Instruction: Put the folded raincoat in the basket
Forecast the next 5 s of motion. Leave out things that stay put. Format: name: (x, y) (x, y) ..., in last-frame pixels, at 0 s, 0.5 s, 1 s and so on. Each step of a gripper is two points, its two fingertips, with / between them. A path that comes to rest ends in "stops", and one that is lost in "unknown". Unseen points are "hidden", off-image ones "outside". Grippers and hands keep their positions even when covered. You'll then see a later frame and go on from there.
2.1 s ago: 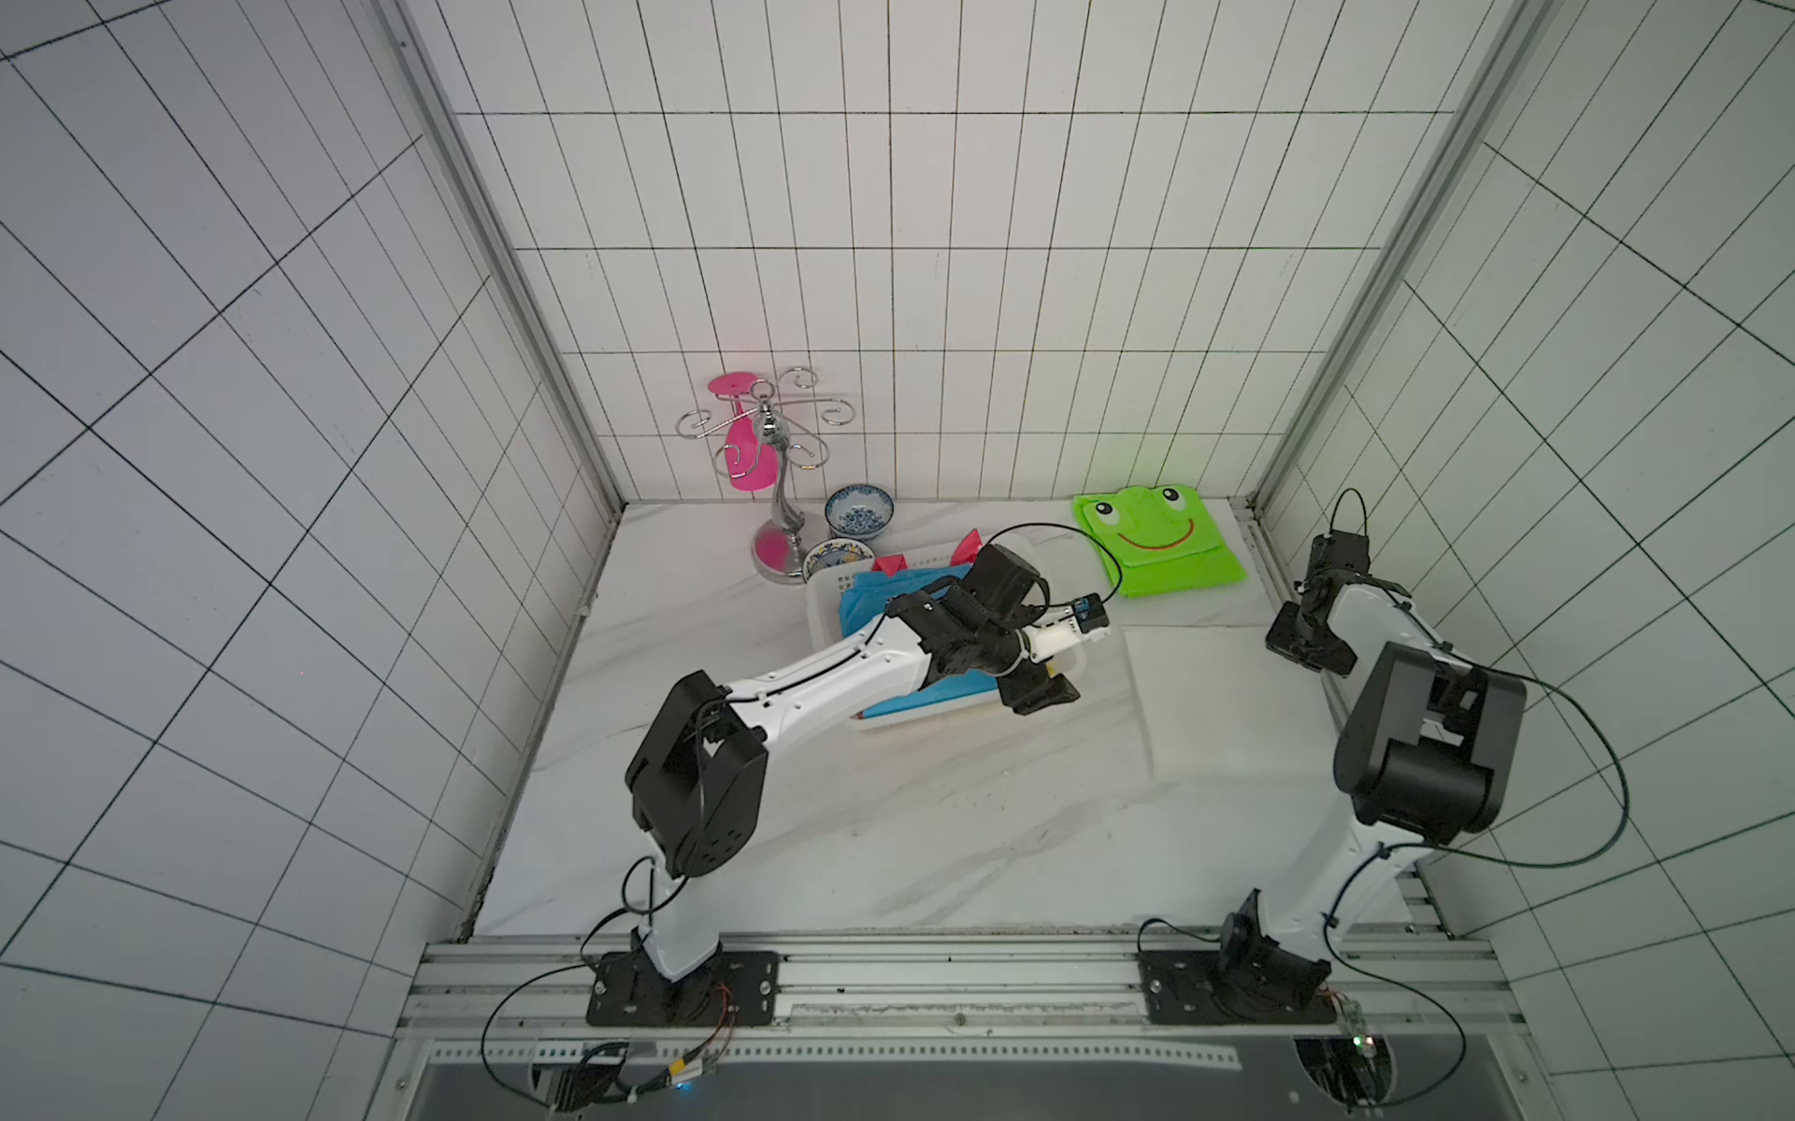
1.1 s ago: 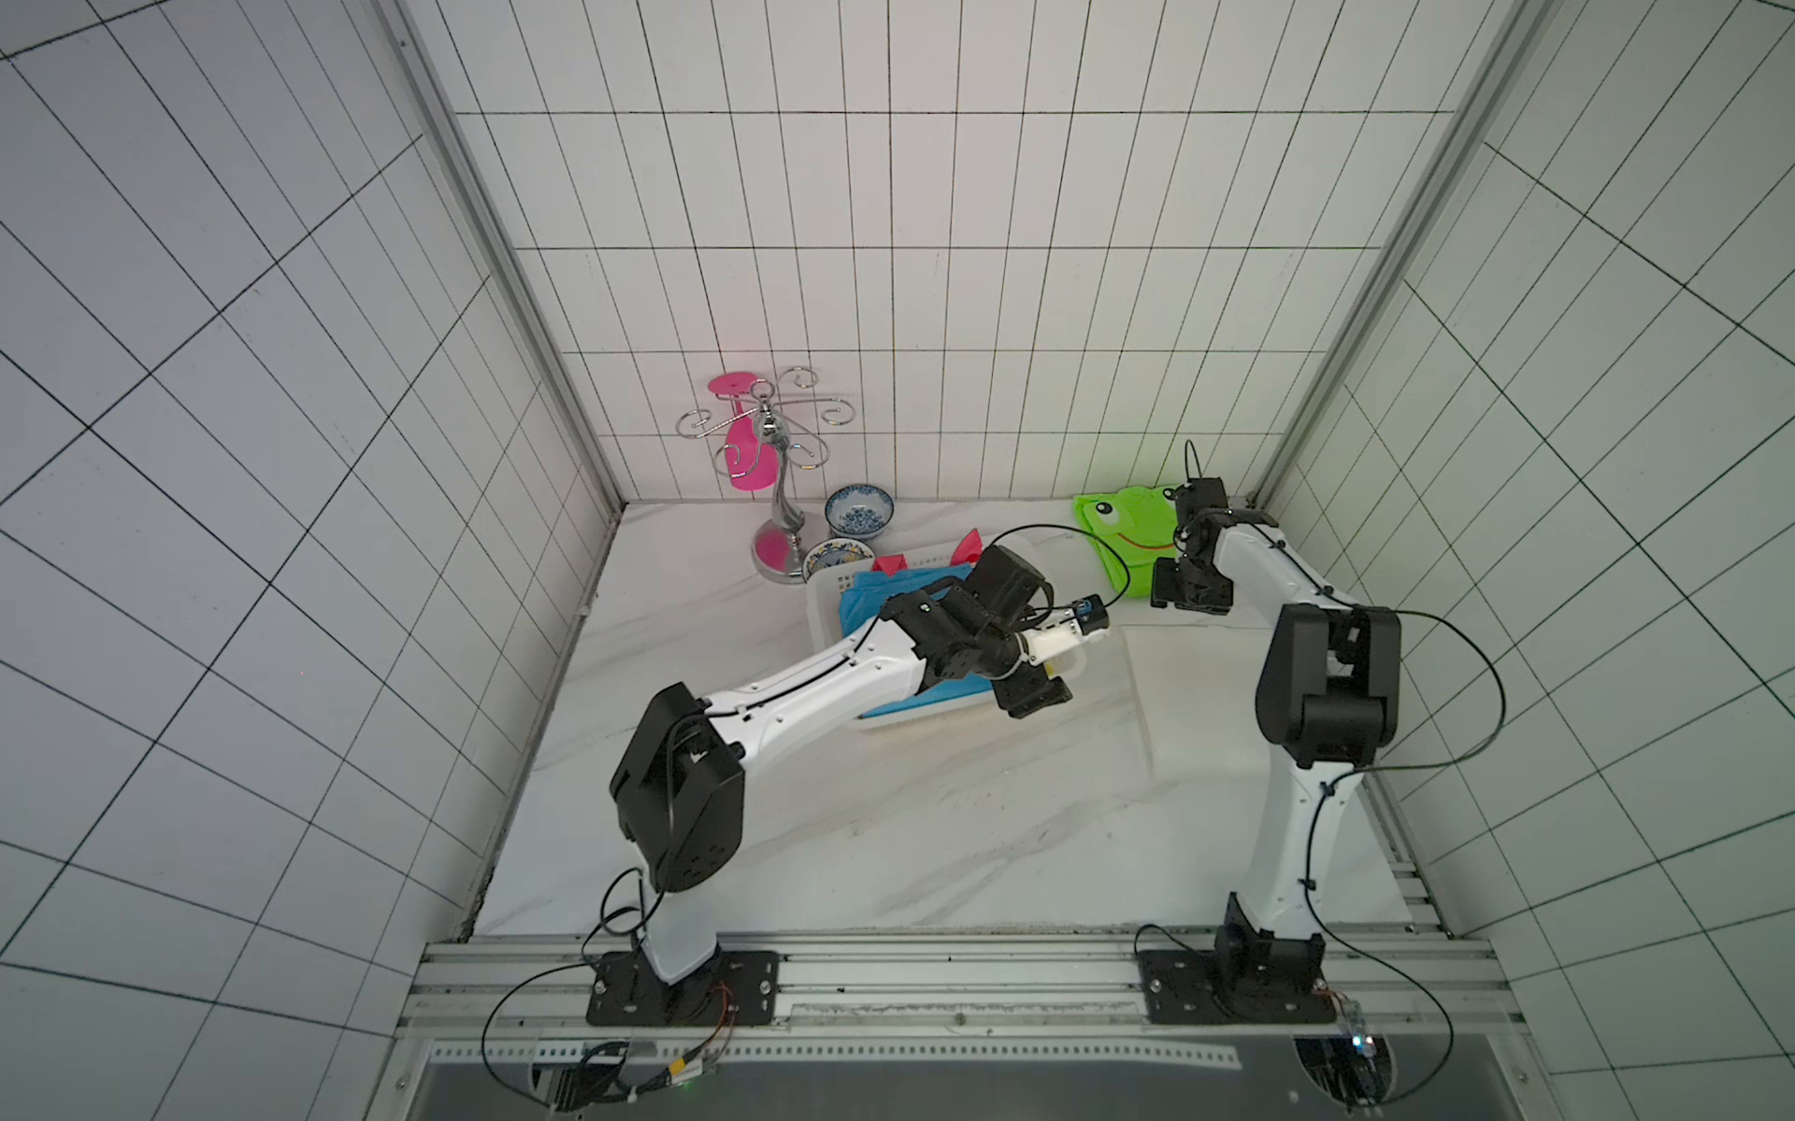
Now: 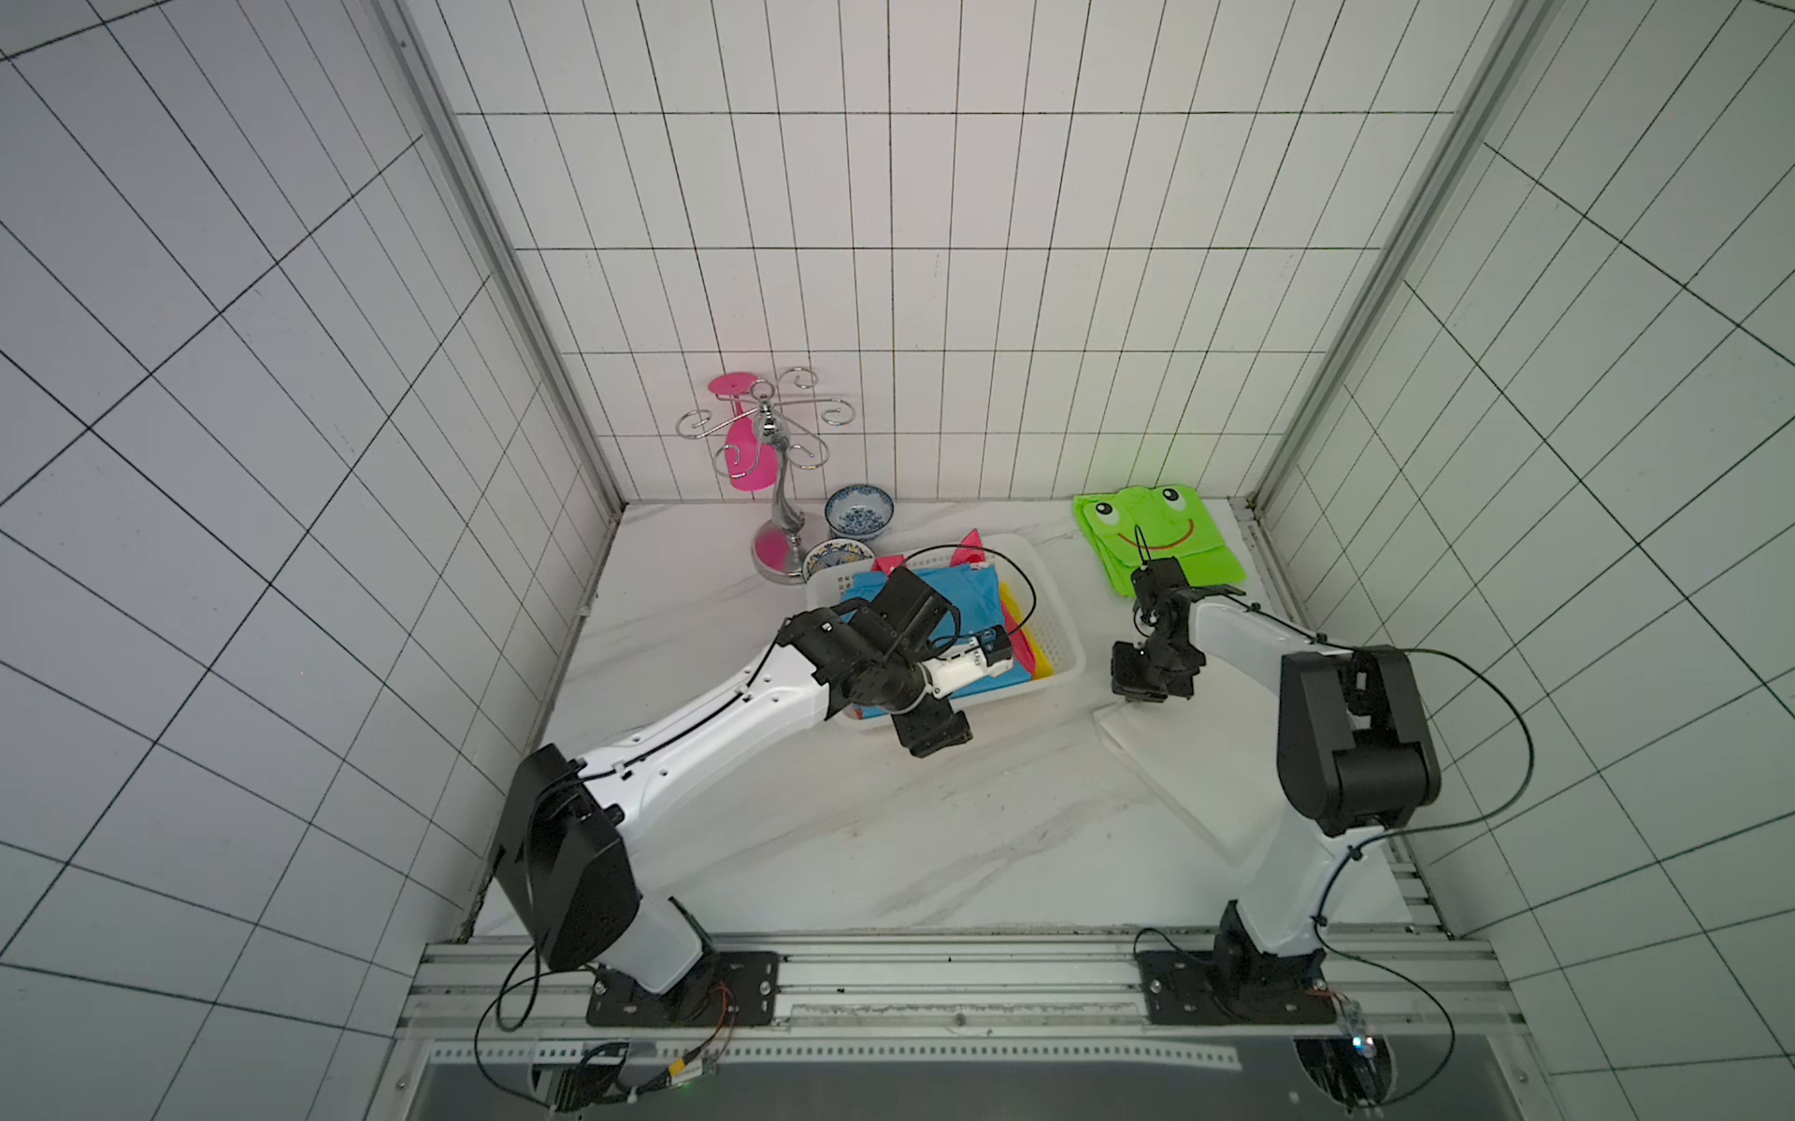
white plastic basket: (942, 631) (928, 636) (883, 650) (859, 650) (834, 650) (822, 647) stops
white folded raincoat: (1212, 757) (1164, 816) (1116, 835) (1112, 832) (1107, 828) (1086, 826) (1055, 824) (1057, 827) (1069, 824) (1052, 799) (1048, 796)
robot's left gripper: (946, 689)/(966, 738) (904, 715)/(927, 759) (878, 730)/(897, 775) (903, 716)/(912, 756) (885, 718)/(886, 725) (862, 718)/(865, 726) (871, 666)/(894, 701) (920, 701)/(899, 779) (964, 747)/(920, 818) (999, 765)/(957, 833) (1010, 764)/(985, 803)
robot's right gripper: (1127, 698)/(1128, 698) (1068, 770)/(1069, 770) (1024, 779)/(1025, 779) (1017, 775)/(1018, 774) (1017, 768)/(1018, 768) (989, 767)/(990, 766) (963, 800)/(963, 799) (981, 784)/(982, 783) (997, 839)/(997, 837) (1009, 847)/(1009, 846) (1007, 850)/(1007, 849)

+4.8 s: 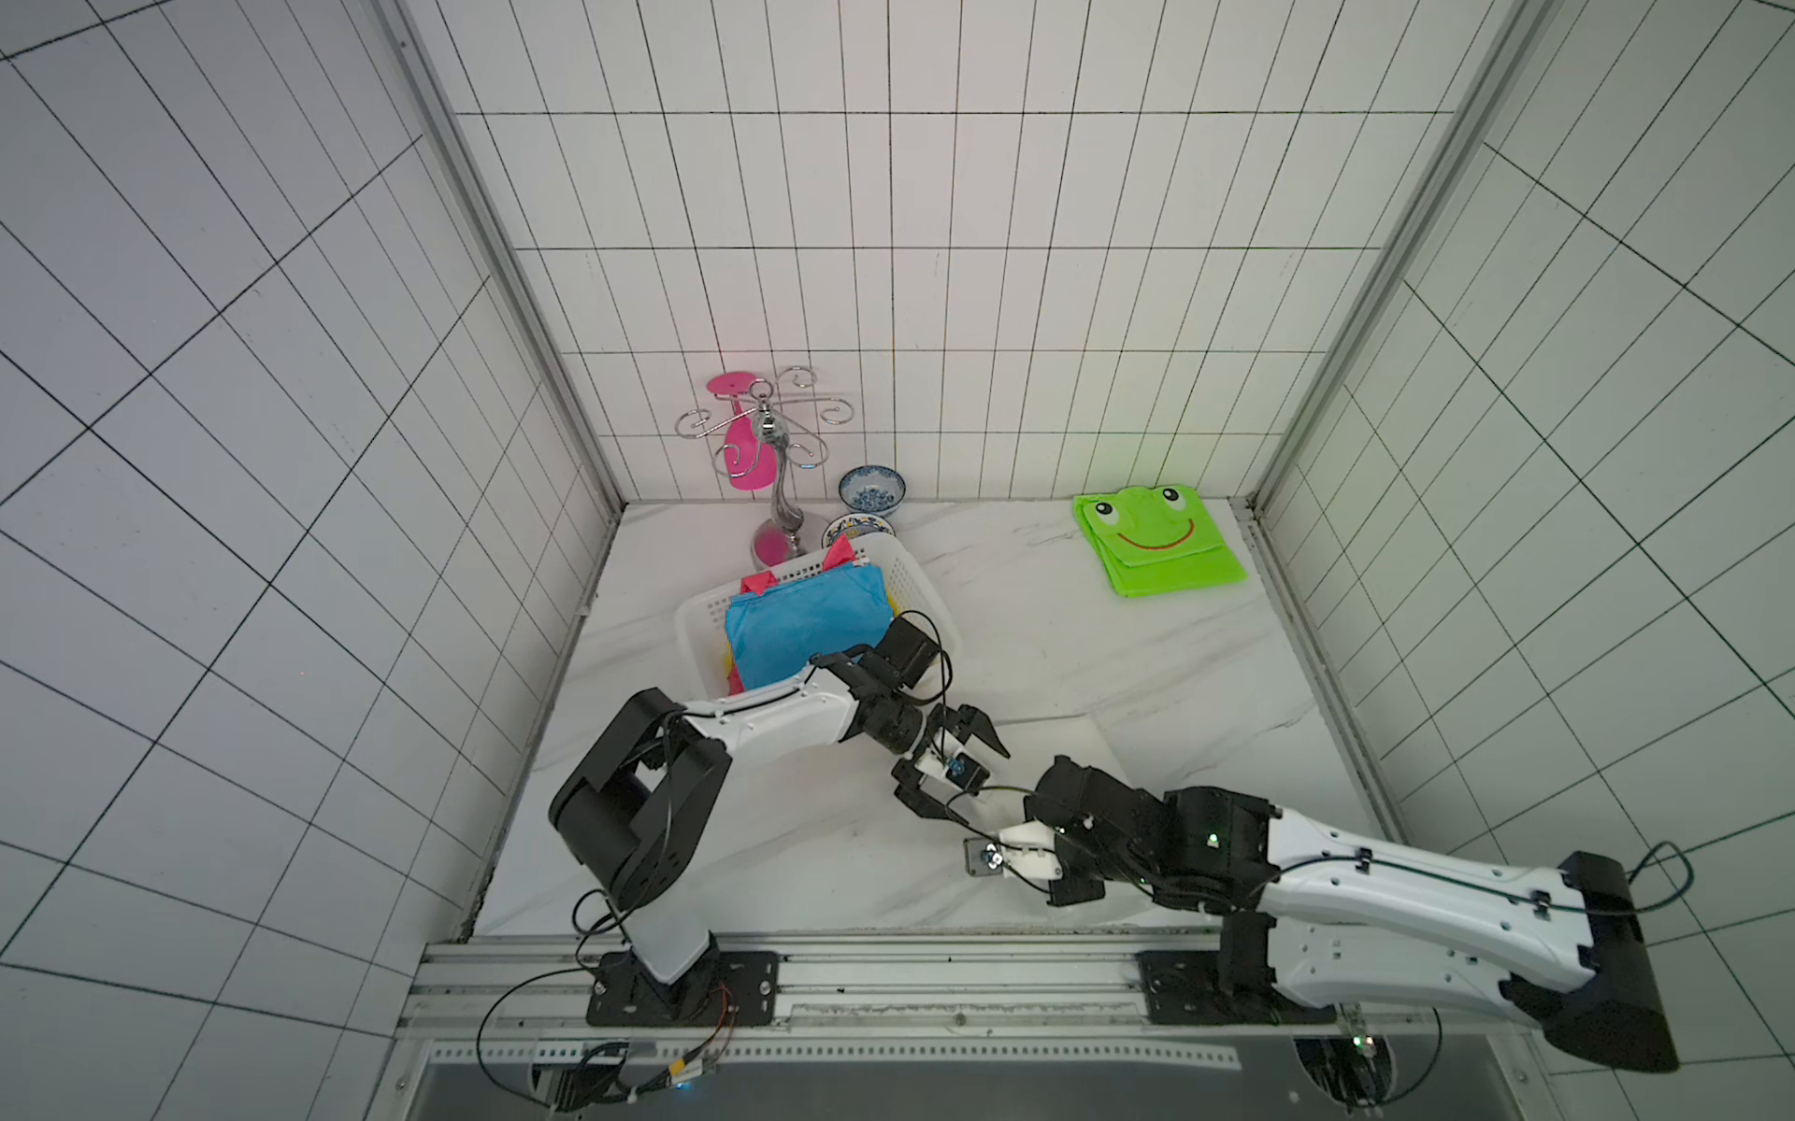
white folded raincoat: (1049, 799) (1046, 793) (1039, 760) (1034, 732) (1029, 718) (1023, 714) (958, 715) (884, 707) (839, 684) (825, 659) (833, 639)
robot's left gripper: (1006, 757)/(967, 820) (996, 774)/(990, 784) (981, 723)/(981, 727) (988, 701)/(988, 705) (981, 695)/(981, 699) (973, 703)/(973, 707) (925, 714)/(925, 718) (834, 690)/(835, 694) (773, 640)/(775, 643) (768, 619)/(769, 621) (774, 594)/(777, 599)
robot's right gripper: (1009, 846)/(1009, 844) (1009, 841)/(1009, 821) (1020, 786)/(1079, 728) (1027, 773)/(1093, 724) (1008, 792)/(1064, 730) (1047, 736)/(1056, 726) (1018, 730)/(1019, 727) (923, 663)/(923, 661) (892, 598)/(899, 586) (933, 578)/(946, 565) (879, 617)/(891, 602)

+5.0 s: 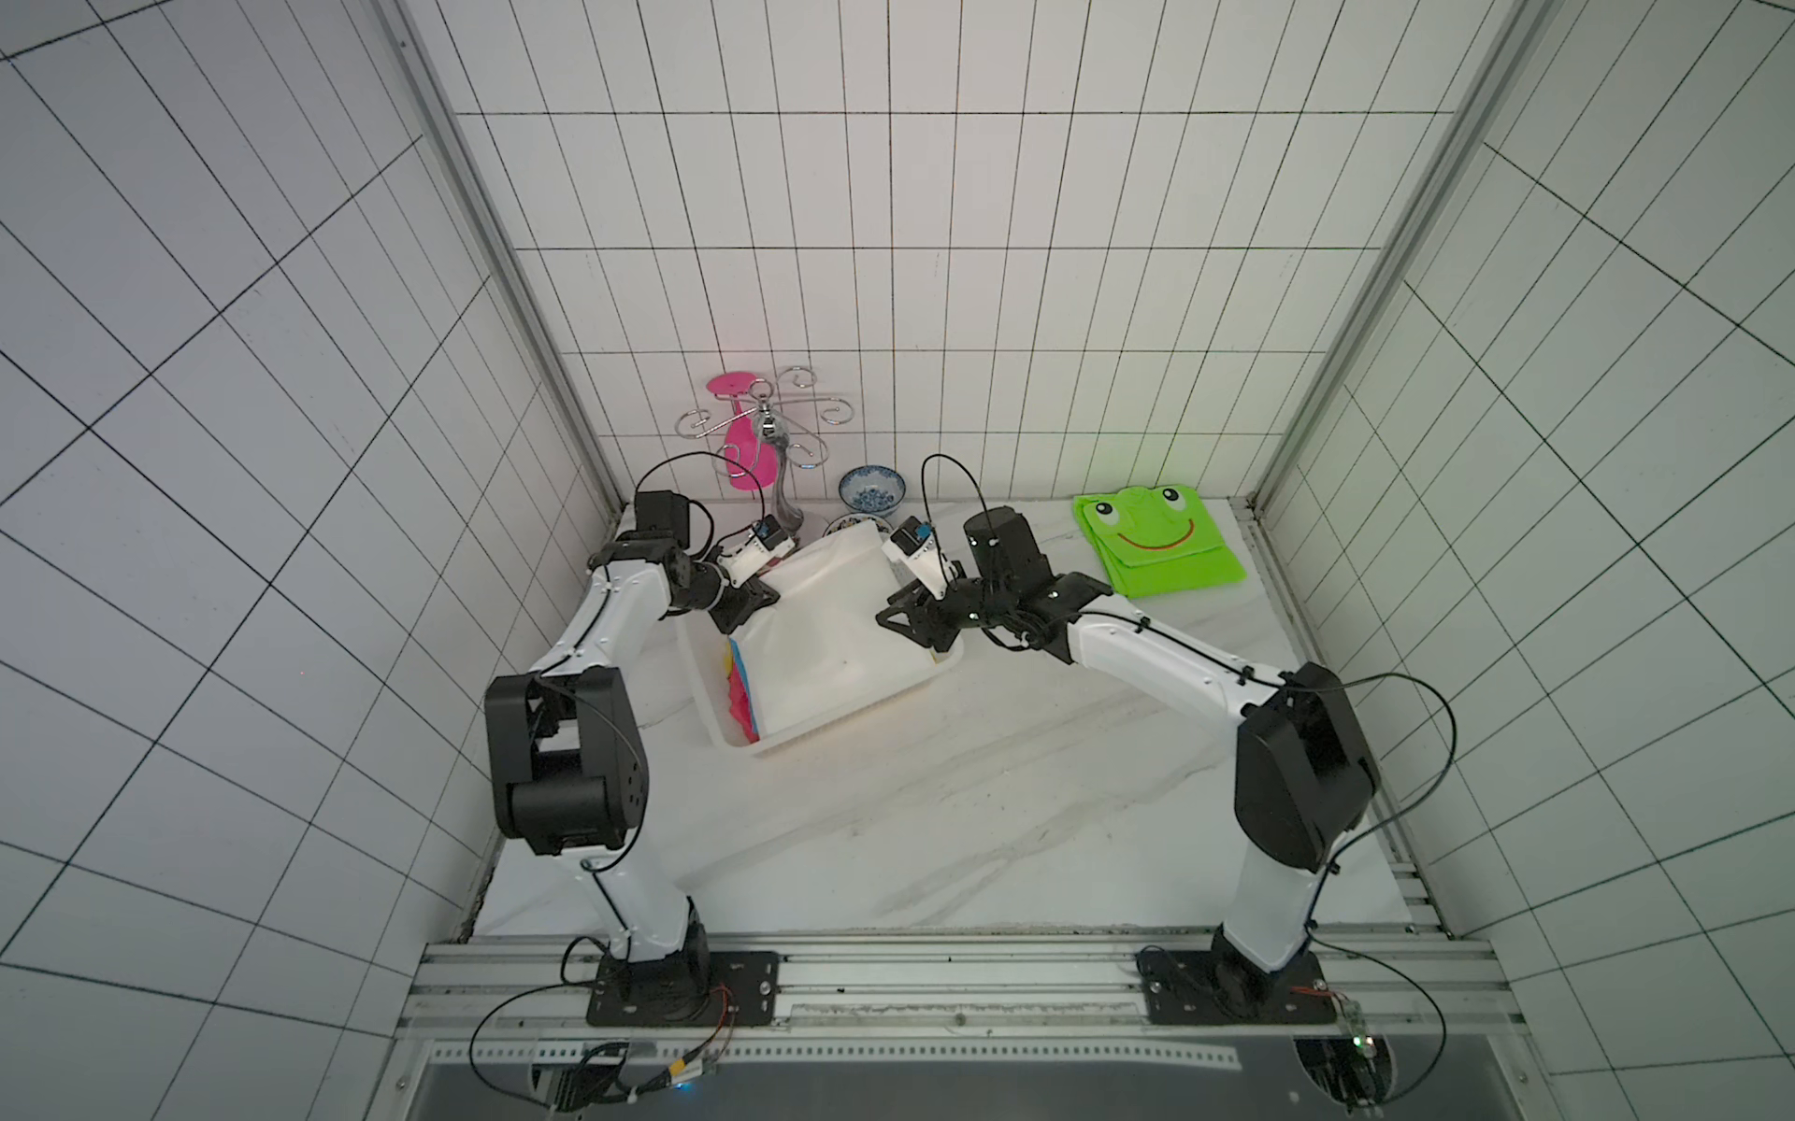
green frog folded raincoat: (1158, 541) (1158, 541) (1158, 541) (1158, 541) (1158, 541) (1158, 541) (1158, 541) (1158, 541) (1153, 569) (1125, 621) (1113, 638)
robot's left gripper: (774, 594)/(777, 599) (749, 578)/(767, 600) (751, 595)/(772, 614) (765, 633)/(782, 640) (765, 668)/(782, 674) (762, 646)/(781, 656) (762, 649)/(782, 658) (771, 652)/(790, 662) (817, 669)/(835, 684) (915, 661)/(932, 681) (999, 638)/(1023, 651)
robot's right gripper: (879, 617)/(891, 602) (857, 617)/(870, 605) (820, 619)/(830, 612) (819, 617)/(828, 608) (848, 677)/(848, 675) (881, 638)/(890, 627) (1089, 568)/(1131, 565) (1142, 552)/(1178, 557) (1135, 591)/(1155, 596) (1071, 682)/(1090, 690) (1132, 642)/(1164, 662)

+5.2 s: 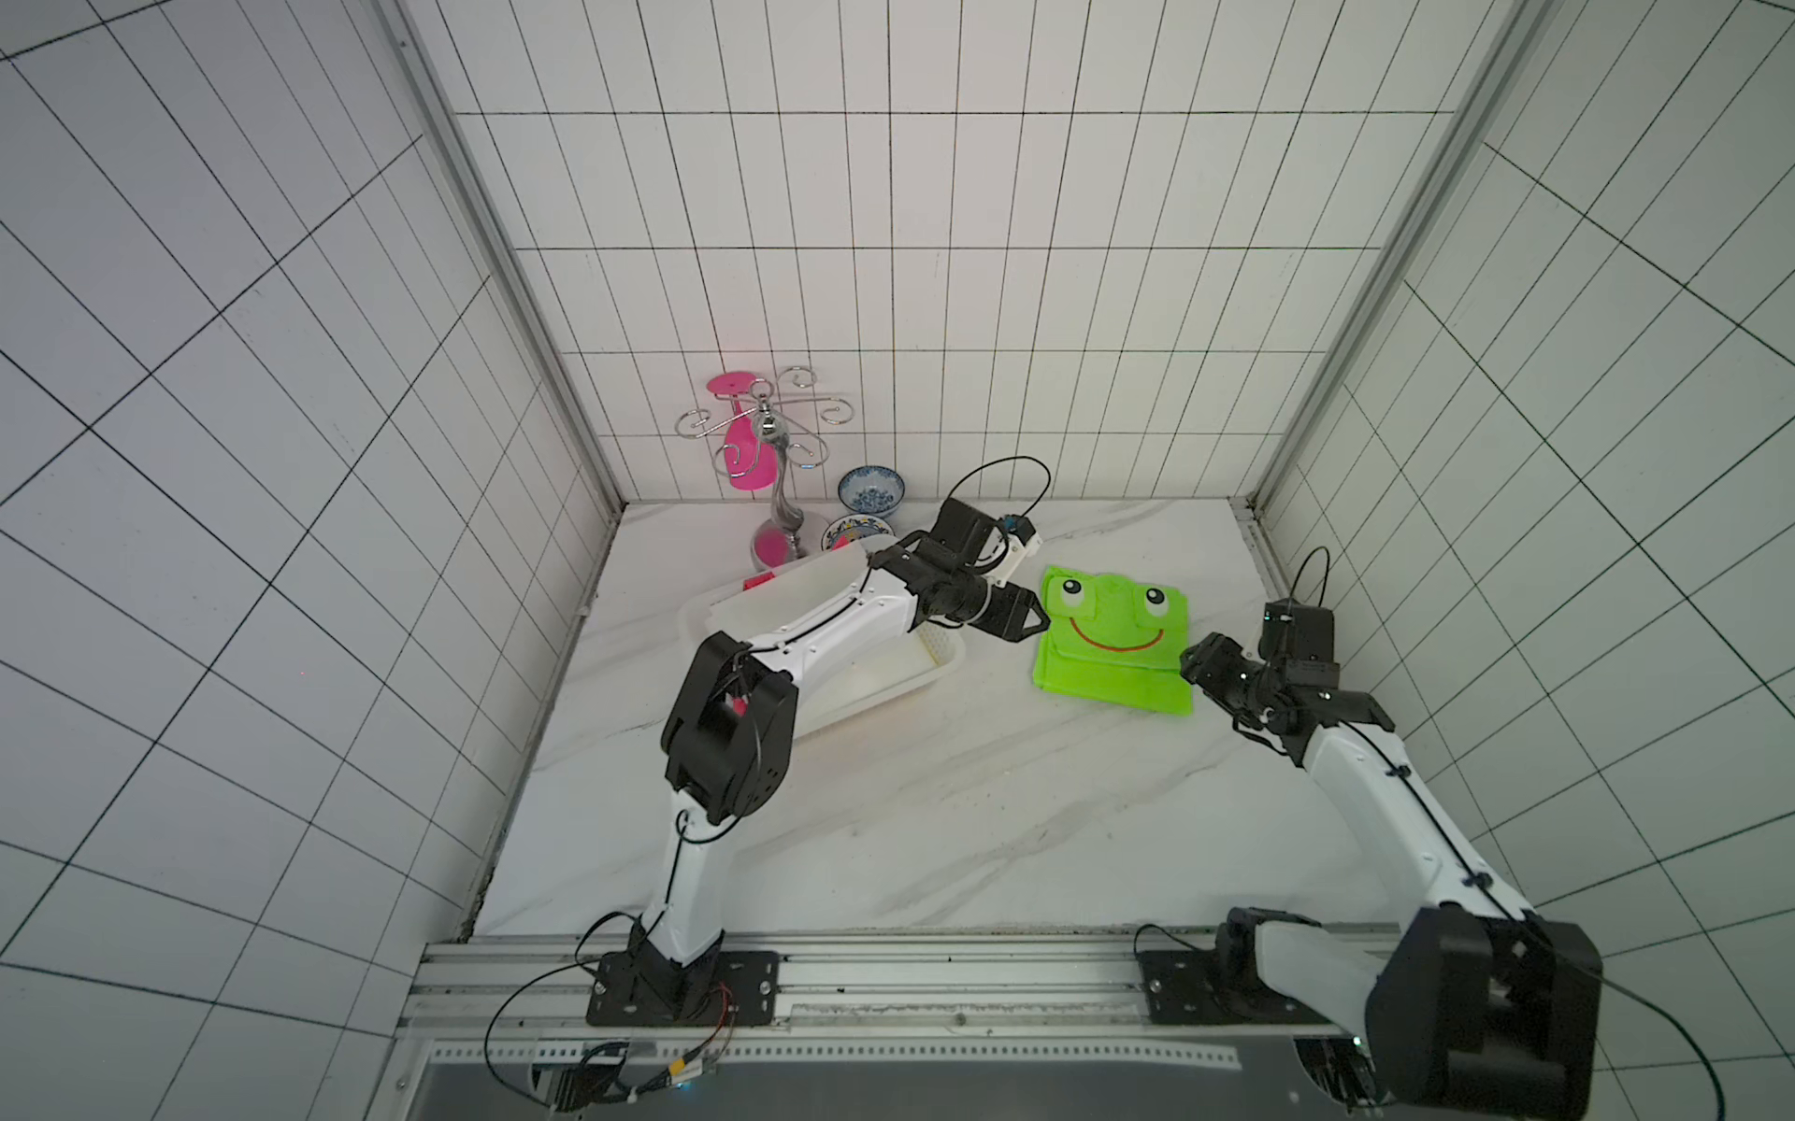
green frog folded raincoat: (1113, 639) (1113, 639) (1113, 639) (1109, 641) (1120, 605) (1078, 578) (925, 569) (825, 609) (824, 644) stops
robot's left gripper: (1023, 615)/(1048, 625) (1026, 628)/(1057, 633) (1038, 618)/(1065, 618) (1055, 622)/(1055, 622) (1061, 591)/(1061, 591) (1026, 543)/(1026, 543) (841, 553)/(841, 553) (737, 623)/(737, 622) (755, 665)/(755, 664) (751, 670)/(751, 670) (698, 635)/(723, 625)
robot's right gripper: (1185, 655)/(1218, 681) (1192, 671)/(1219, 699) (1176, 634)/(1193, 658) (1160, 652)/(1161, 654) (1177, 615)/(1178, 616) (1151, 587)/(1152, 588) (991, 562)/(992, 562) (879, 579)/(880, 579) (879, 607)/(880, 607) (875, 605)/(877, 606) (919, 574)/(931, 576)

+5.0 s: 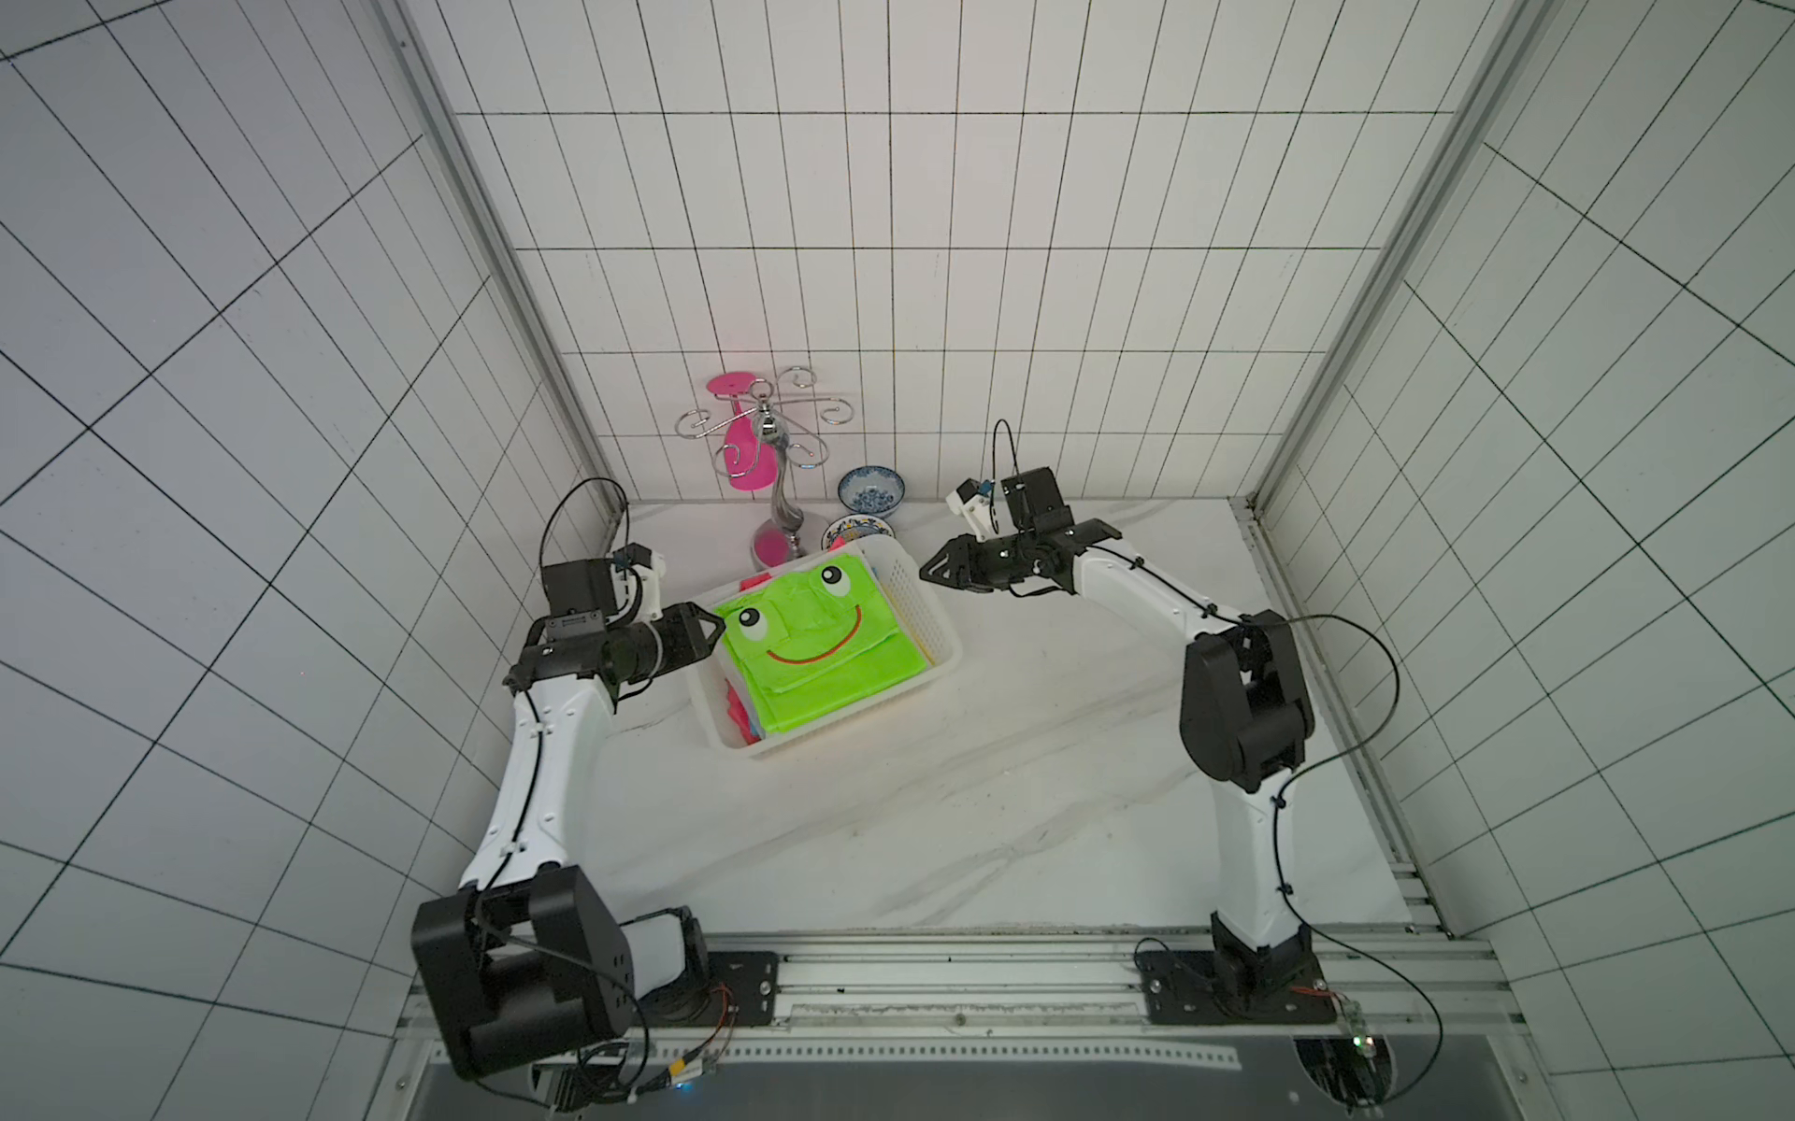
white plastic basket: (819, 642) (819, 642) (821, 642) (823, 642) (825, 641) (825, 638) (827, 637) (827, 636) (841, 635) (912, 636) (971, 662)
green frog folded raincoat: (822, 645) (825, 645) (825, 643) (826, 643) (828, 645) (830, 644) (830, 642) (830, 641) (844, 638) (915, 639) (973, 664)
robot's left gripper: (698, 635)/(723, 625) (799, 671)/(804, 673) (787, 721)/(788, 722) (766, 694)/(771, 699) (745, 613)/(759, 616) (735, 614)/(744, 614) (728, 619)/(743, 619) (685, 628)/(715, 629) (643, 637)/(696, 632) (645, 631)/(704, 624) (682, 634)/(747, 625)
robot's right gripper: (919, 574)/(931, 576) (851, 661)/(853, 661) (868, 677)/(869, 677) (867, 668)/(874, 670) (827, 555)/(834, 558) (841, 554)/(846, 556) (858, 560)/(869, 563) (921, 581)/(944, 581) (945, 629)/(973, 626) (1027, 683)/(1056, 683) (1105, 682)/(1179, 692)

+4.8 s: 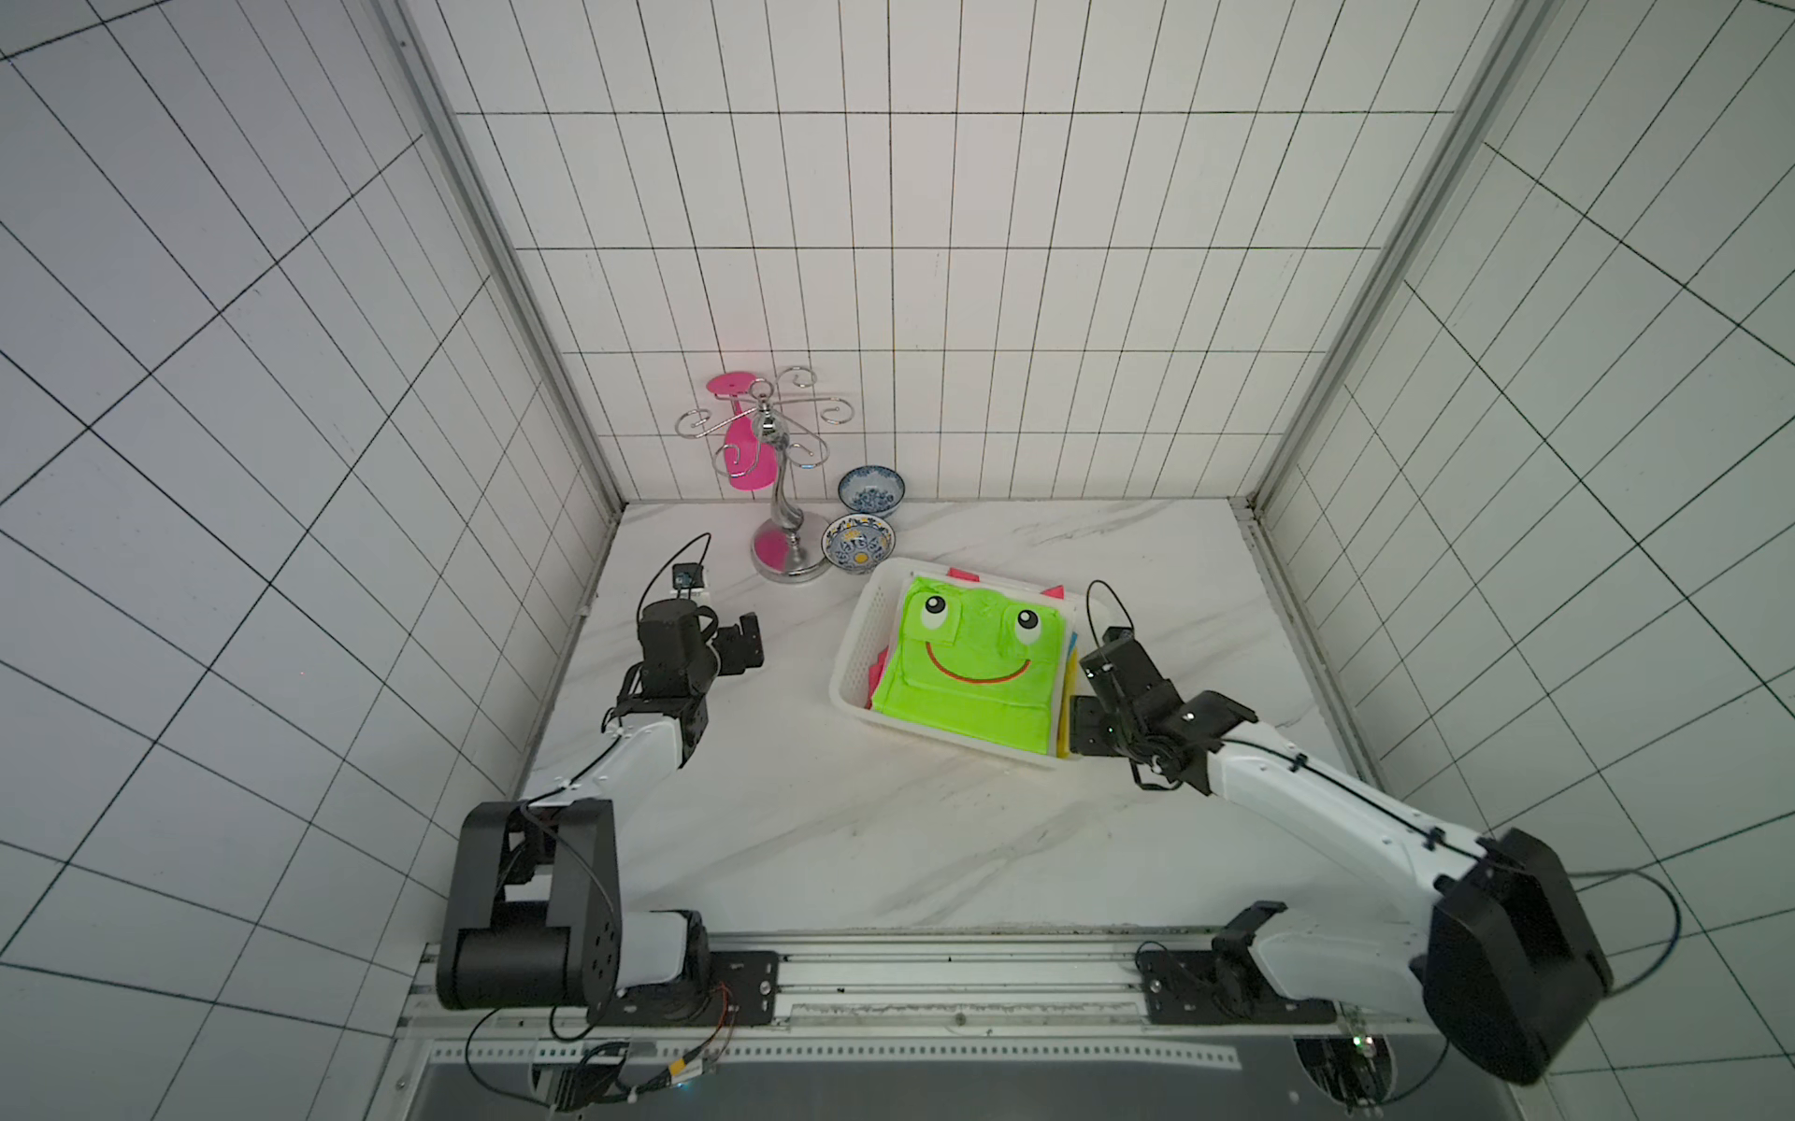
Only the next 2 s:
robot's right gripper: (1076, 720)/(1123, 721) (1202, 673)/(1274, 697) (1171, 658)/(1237, 670) stops

